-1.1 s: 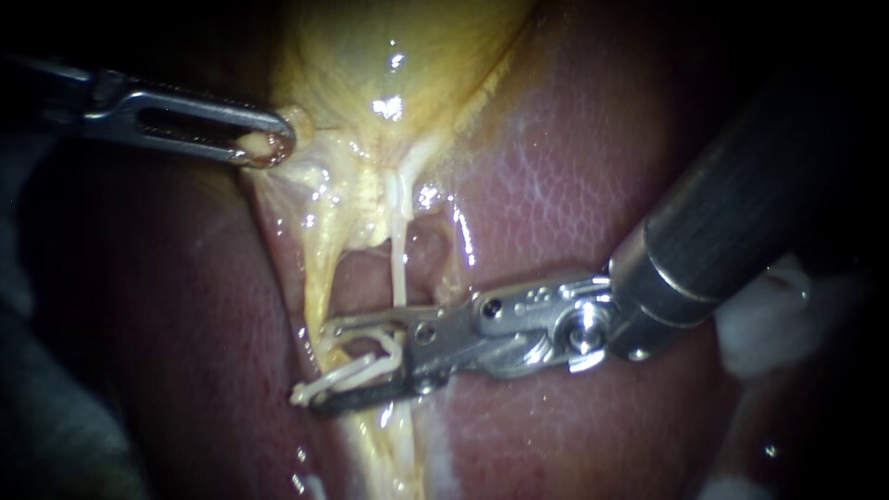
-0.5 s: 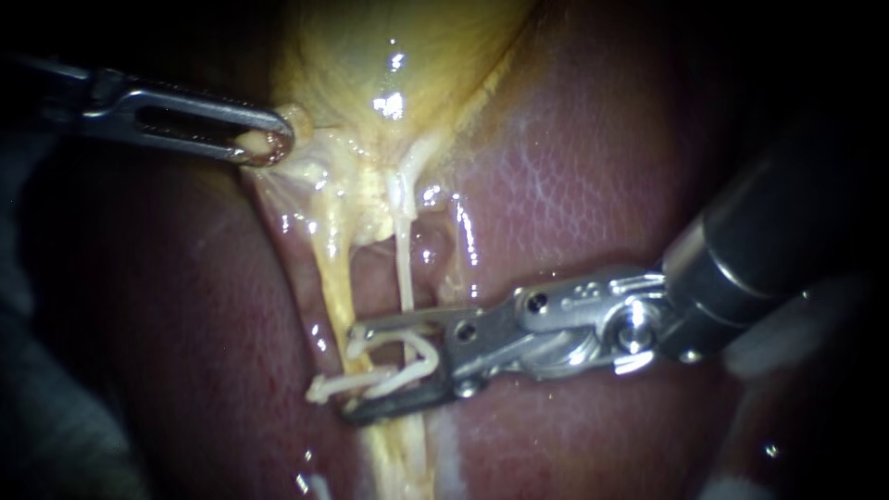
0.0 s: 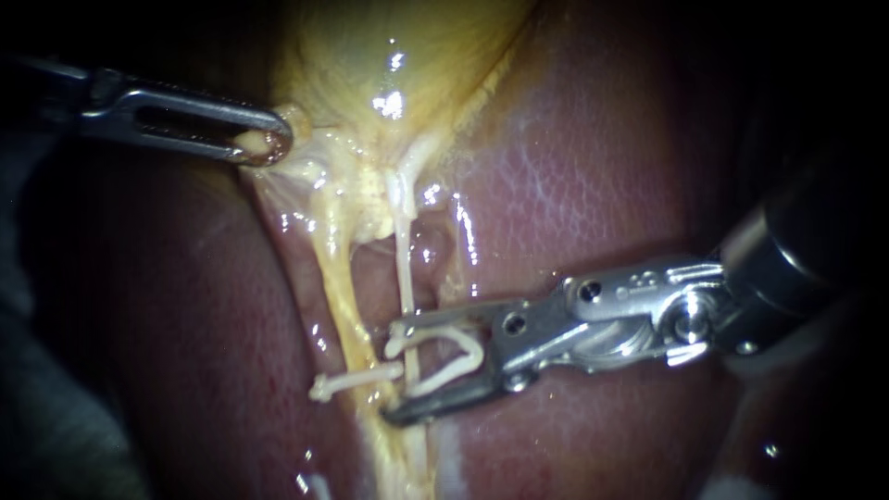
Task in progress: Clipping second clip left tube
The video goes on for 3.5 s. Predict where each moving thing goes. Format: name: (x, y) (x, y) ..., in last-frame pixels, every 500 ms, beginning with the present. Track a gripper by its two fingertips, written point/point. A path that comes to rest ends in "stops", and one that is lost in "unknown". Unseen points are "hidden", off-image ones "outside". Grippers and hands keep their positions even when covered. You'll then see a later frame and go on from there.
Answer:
white surgical clip: (436, 358) (461, 347) (453, 342) (425, 337) (417, 331) (381, 340) (345, 362) (338, 365)
right gripper: (389, 329)/(382, 418) (410, 315)/(406, 406) (404, 317)/(404, 396) (381, 318)/(375, 383) (375, 315)/(367, 371) (340, 325)/(331, 382) (303, 348)/(295, 412) (292, 353)/(285, 415)

